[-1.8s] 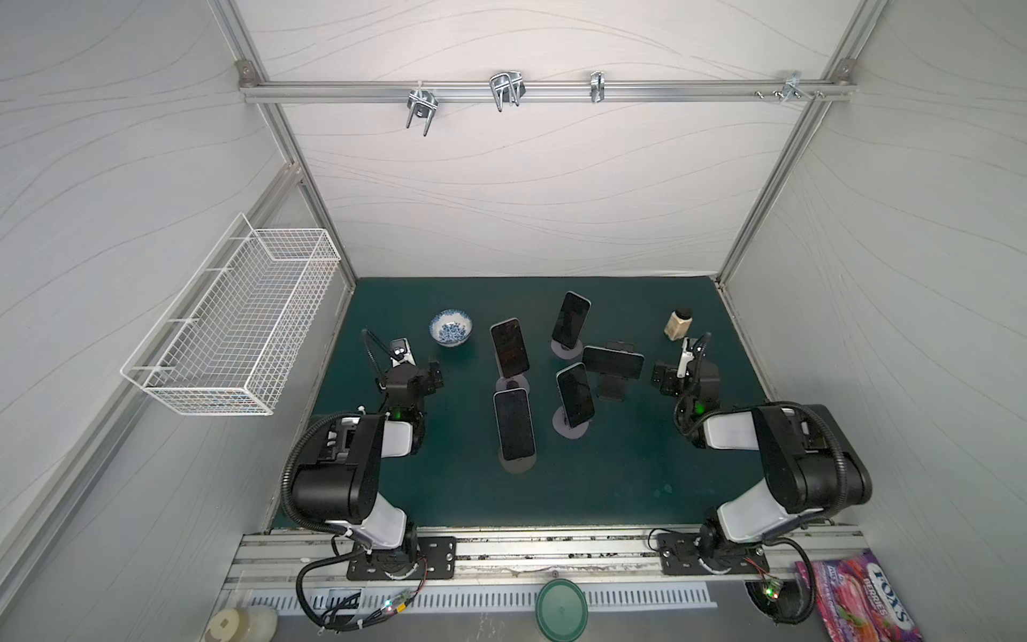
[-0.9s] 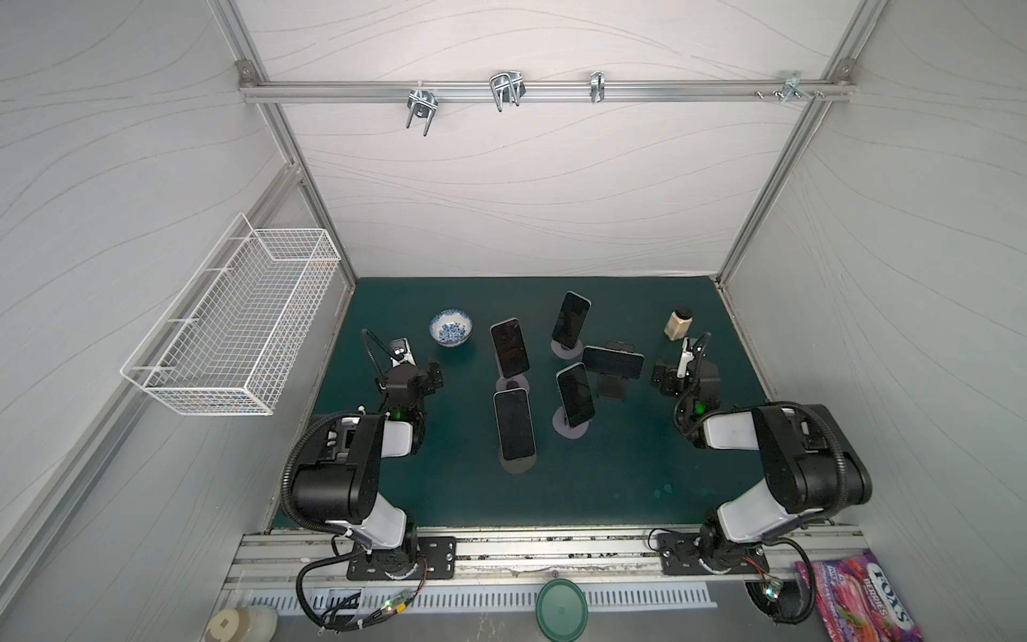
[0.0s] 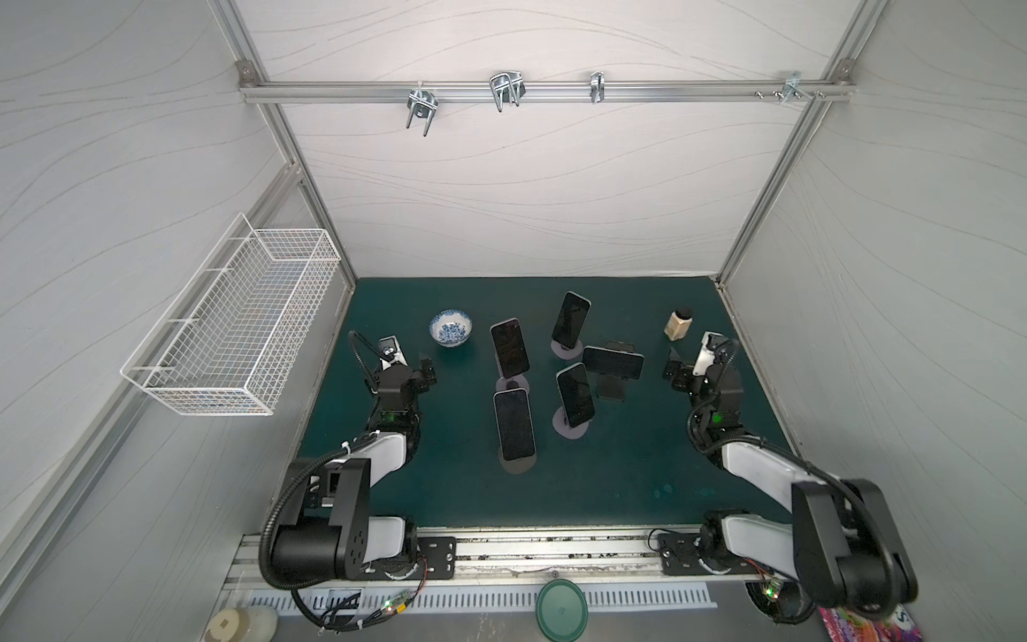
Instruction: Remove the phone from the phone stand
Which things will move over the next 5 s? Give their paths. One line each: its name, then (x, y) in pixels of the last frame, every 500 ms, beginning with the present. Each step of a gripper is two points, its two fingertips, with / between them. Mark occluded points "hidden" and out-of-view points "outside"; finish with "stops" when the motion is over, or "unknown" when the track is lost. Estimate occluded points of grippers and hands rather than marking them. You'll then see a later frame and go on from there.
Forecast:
left gripper: (433, 368)/(424, 364) (436, 343)/(425, 336) (463, 340)/(453, 329) (492, 377)/(494, 360) (495, 426)/(505, 408) (493, 465)/(509, 448) (493, 465)/(508, 447) (492, 462)/(507, 443) stops
right gripper: (664, 371)/(674, 364) (674, 364)/(683, 354) (660, 356)/(667, 343) (651, 384)/(643, 365) (625, 429)/(609, 406) (600, 462)/(579, 438) (599, 446)/(580, 423) (587, 435)/(586, 418) (575, 425)/(592, 413) (567, 418)/(595, 408) (564, 414)/(595, 404)

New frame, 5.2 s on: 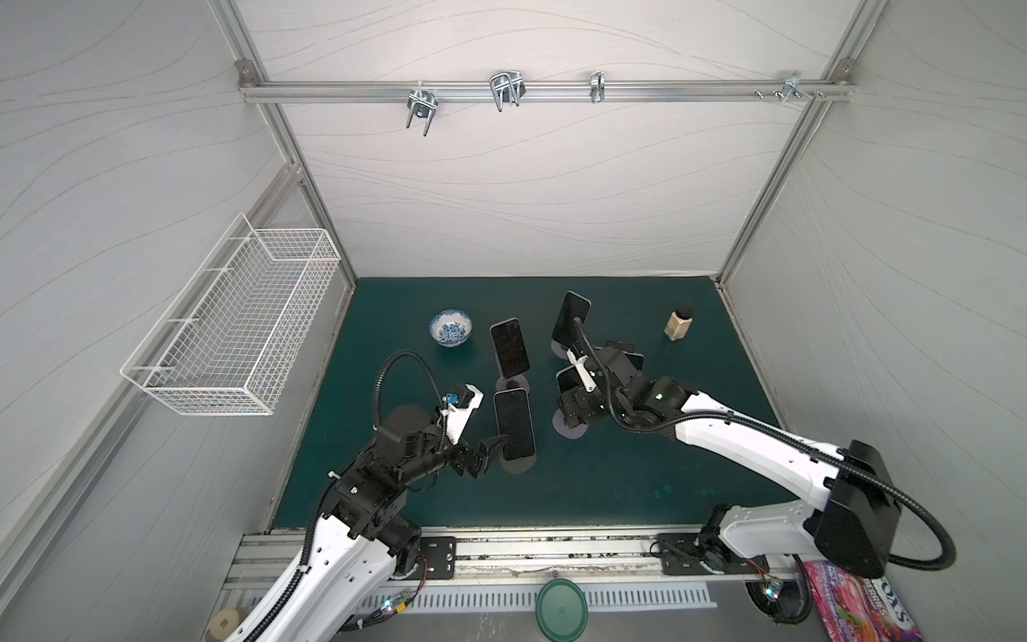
black phone with light rim: (575, 393) (575, 393) (575, 393) (575, 393) (575, 393) (575, 393) (578, 395) (579, 393) (585, 393) (592, 394) (603, 396)
right gripper: (563, 412)/(595, 403) (562, 409)/(595, 400) (562, 408)/(595, 398) (560, 404)/(594, 395) (561, 403)/(593, 394) (562, 403)/(592, 393) (565, 404)/(595, 395) (566, 403)/(597, 393) (572, 403)/(603, 393) (577, 403)/(609, 394) (588, 405)/(620, 397)

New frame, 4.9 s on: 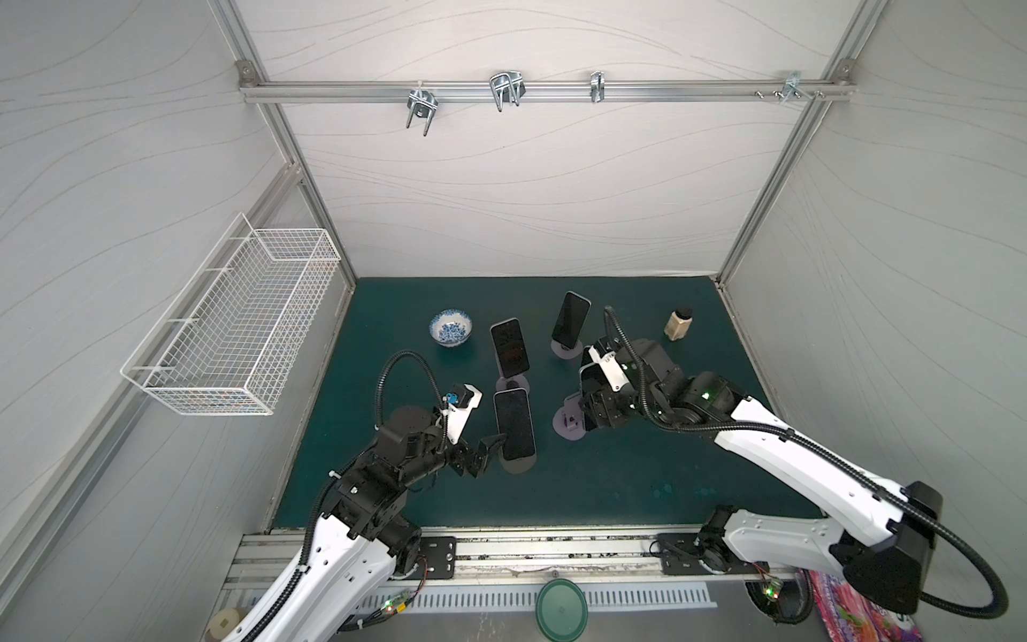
black phone with light rim: (597, 395) (627, 401) (658, 407) (669, 412) (692, 409) (709, 418) (723, 423) stops
left gripper: (489, 454)/(504, 435) (511, 444)/(526, 426) (533, 434)/(549, 416) (549, 439)/(568, 423) stops
right gripper: (583, 404)/(615, 396) (612, 405)/(644, 400) (642, 406)/(674, 403) (651, 409)/(685, 404) (674, 406)/(708, 403) (691, 411)/(725, 408) (705, 414)/(739, 412) (709, 413)/(743, 411) (711, 411)/(744, 410) (710, 410)/(746, 408) (711, 394)/(743, 395)

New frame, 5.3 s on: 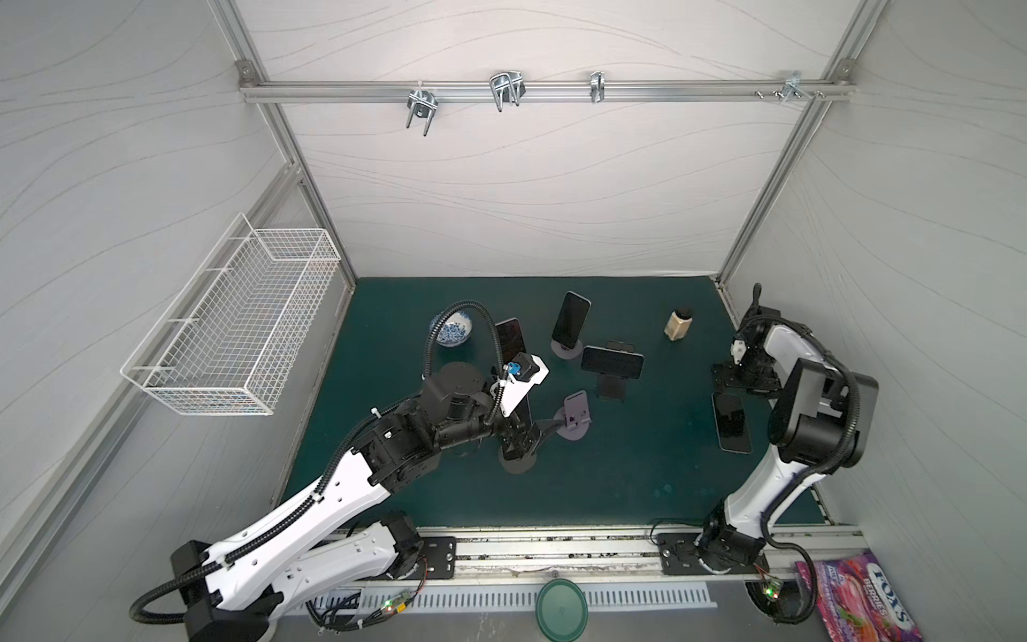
left gripper: (542, 438)/(563, 422) (544, 424)/(563, 407) (542, 408)/(558, 390) (517, 407)/(525, 386) (495, 418)/(500, 396) (490, 426)/(495, 403) (488, 429)/(493, 407) (490, 434)/(497, 412) (494, 438)/(504, 416) (494, 438)/(506, 417) (496, 437)/(515, 418)
right gripper: (712, 382)/(741, 385) (691, 362)/(710, 354) (665, 351)/(672, 333) (616, 397)/(606, 374) (577, 435)/(556, 410) (574, 437)/(553, 413) (570, 439)/(549, 415) (567, 436)/(546, 410) (570, 424)/(554, 396) (571, 425)/(555, 399) (573, 430)/(557, 405)

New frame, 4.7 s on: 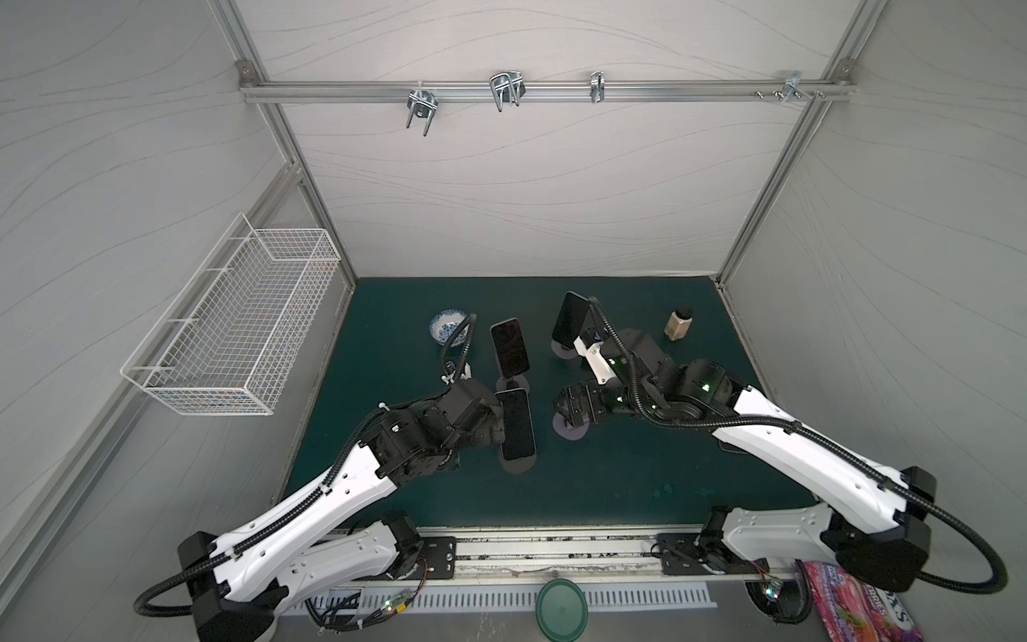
left gripper: (494, 438)/(507, 417) (496, 436)/(519, 419) (498, 434)/(532, 420) (499, 434)/(539, 423) stops
right gripper: (571, 425)/(555, 400) (575, 432)/(558, 407) (578, 440)/(562, 415) stops

